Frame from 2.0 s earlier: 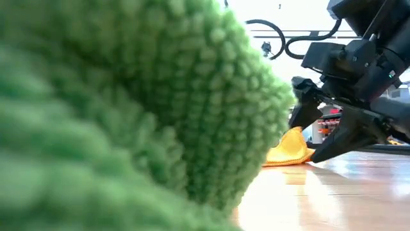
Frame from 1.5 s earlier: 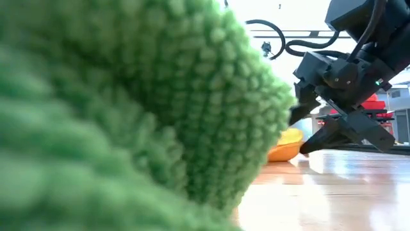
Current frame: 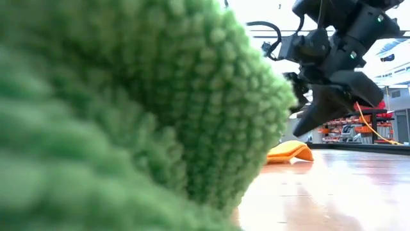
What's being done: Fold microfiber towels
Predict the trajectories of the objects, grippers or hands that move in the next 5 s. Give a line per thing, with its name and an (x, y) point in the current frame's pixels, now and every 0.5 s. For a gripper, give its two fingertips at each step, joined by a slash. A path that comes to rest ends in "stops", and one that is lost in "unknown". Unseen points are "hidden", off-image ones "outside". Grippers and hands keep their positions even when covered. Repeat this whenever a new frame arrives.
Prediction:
orange microfiber towel: (253, 154) (253, 154) (253, 154) (254, 153) (260, 148) (266, 142) (278, 135) (275, 141) (273, 145) (271, 148) (269, 150)
robot's left gripper: (203, 162)/(202, 162) (205, 137)/(205, 138) (202, 137)/(201, 138) (202, 136)/(201, 136) (203, 136)/(202, 136) (190, 139)/(189, 139) (184, 140)/(183, 140) (177, 141)/(175, 141) (170, 142)/(168, 143) (179, 141)/(178, 141) (182, 140)/(180, 141)
robot's right gripper: (296, 135)/(277, 124) (314, 160)/(291, 147) (306, 146)/(277, 129) (295, 162)/(273, 142) (290, 155)/(285, 151) (342, 127)/(340, 127) (345, 97)/(343, 97) (299, 112)/(298, 113) (283, 119)/(282, 119) (283, 133)/(282, 133) (288, 145)/(286, 144)

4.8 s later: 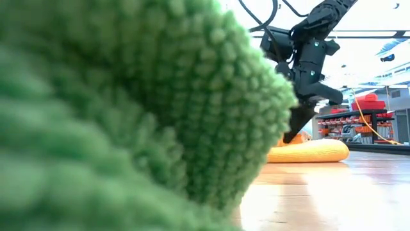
robot's left gripper: (180, 140)/(178, 141) (208, 131)/(207, 132) (247, 112)/(248, 114) (272, 124)/(276, 127) (281, 121)/(283, 127) (266, 138)/(265, 142) (260, 132)/(260, 133) (239, 127)/(239, 127) (224, 128)/(223, 133) (226, 112)/(225, 117) (242, 115)/(243, 116)
robot's right gripper: (286, 141)/(286, 141) (290, 144)/(284, 143) (301, 135)/(293, 135) (290, 101)/(283, 103) (284, 96)/(279, 98) (284, 95)/(278, 99) (298, 102)/(287, 107) (300, 101)/(288, 105) (298, 101)/(288, 105) (293, 123)/(284, 124) (306, 141)/(293, 140)

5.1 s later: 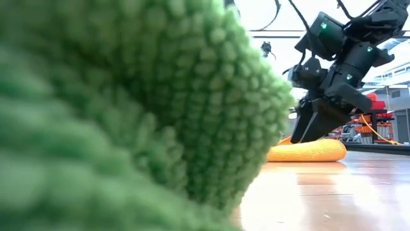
orange microfiber towel: (268, 150) (268, 150) (270, 151) (272, 151) (269, 151) (251, 151) (251, 151) (250, 151) (249, 151) (245, 151) (243, 150)
robot's left gripper: (242, 125)/(242, 127) (234, 140)/(235, 143) (229, 144)/(231, 149) (224, 129)/(223, 133) (228, 122)/(227, 125) (231, 121)/(231, 123) (238, 139)/(231, 149) (229, 143)/(221, 152) (225, 152)/(224, 153) (216, 151)/(215, 151) (213, 138)/(213, 138)
robot's right gripper: (303, 143)/(293, 142) (306, 147)/(297, 145) (311, 154)/(303, 151) (306, 140)/(295, 141) (316, 154)/(304, 149) (288, 135)/(289, 127) (278, 124)/(277, 124) (282, 108)/(276, 112) (284, 123)/(280, 125) (271, 143)/(264, 130) (271, 149)/(264, 131)

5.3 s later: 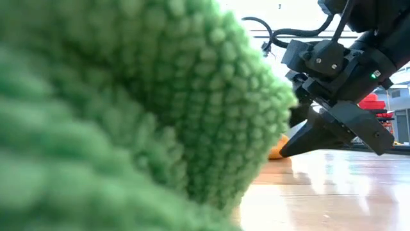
orange microfiber towel: (243, 149) (246, 147) (249, 140) (250, 110) (251, 133) (251, 144) (249, 147) (243, 148) stops
robot's left gripper: (213, 138)/(213, 138) (214, 138)/(213, 138) (205, 134)/(203, 133) (190, 83)/(188, 81) (199, 107)/(198, 105) (211, 125)/(210, 124) (209, 135)/(208, 135) (211, 147)/(208, 145) (213, 135)/(208, 132) (216, 129)/(212, 126) (196, 128)/(194, 123)
robot's right gripper: (282, 153)/(272, 134) (280, 148)/(275, 138) (295, 142)/(291, 140) (306, 78)/(300, 80) (308, 115)/(304, 115) (298, 138)/(295, 137) (292, 139)/(289, 138) (301, 142)/(290, 137) (297, 112)/(284, 111) (265, 119)/(260, 119) (262, 134)/(261, 134)

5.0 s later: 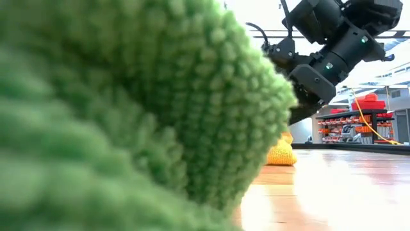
orange microfiber towel: (243, 148) (250, 149) (260, 149) (285, 142) (302, 142) (291, 140) (291, 140) (289, 139) (286, 138) (285, 138) (282, 140)
robot's left gripper: (196, 128)/(194, 123) (194, 127)/(193, 123) (206, 120)/(205, 115) (204, 117)/(202, 112) (265, 94)/(270, 82) (269, 126)/(278, 110) (268, 122)/(268, 98) (272, 131)/(273, 109) (266, 132)/(267, 124) (263, 133)/(263, 132) (262, 133)/(263, 132)
robot's right gripper: (262, 134)/(261, 134) (282, 156)/(281, 156) (286, 159)/(285, 159) (310, 133)/(309, 133) (328, 131)/(327, 131) (313, 126)/(312, 126) (314, 127)/(313, 127) (310, 126)/(309, 127) (308, 123)/(306, 124) (301, 98)/(292, 106) (294, 125)/(285, 135)

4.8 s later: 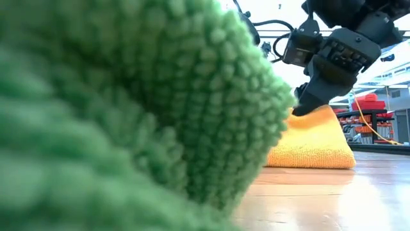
orange microfiber towel: (283, 139) (281, 140) (279, 141) (281, 141) (297, 136) (330, 103) (346, 55) (317, 55) (295, 53) (284, 48) (277, 45)
robot's left gripper: (263, 133)/(263, 132) (260, 134)/(260, 133) (262, 133)/(262, 132) (264, 135)/(265, 129) (243, 115)/(243, 102) (239, 105)/(238, 96) (237, 104)/(235, 94) (254, 72)/(253, 77) (268, 56)/(270, 64) (265, 36)/(276, 49) (259, 19)/(273, 38)
robot's right gripper: (294, 116)/(287, 126) (291, 106)/(281, 119) (286, 136)/(279, 142) (289, 143)/(289, 144) (307, 135)/(306, 136) (334, 83)/(333, 84) (348, 30)/(348, 31) (309, 18)/(309, 19) (293, 32)/(293, 33) (279, 28)/(279, 30) (271, 18)/(271, 19)

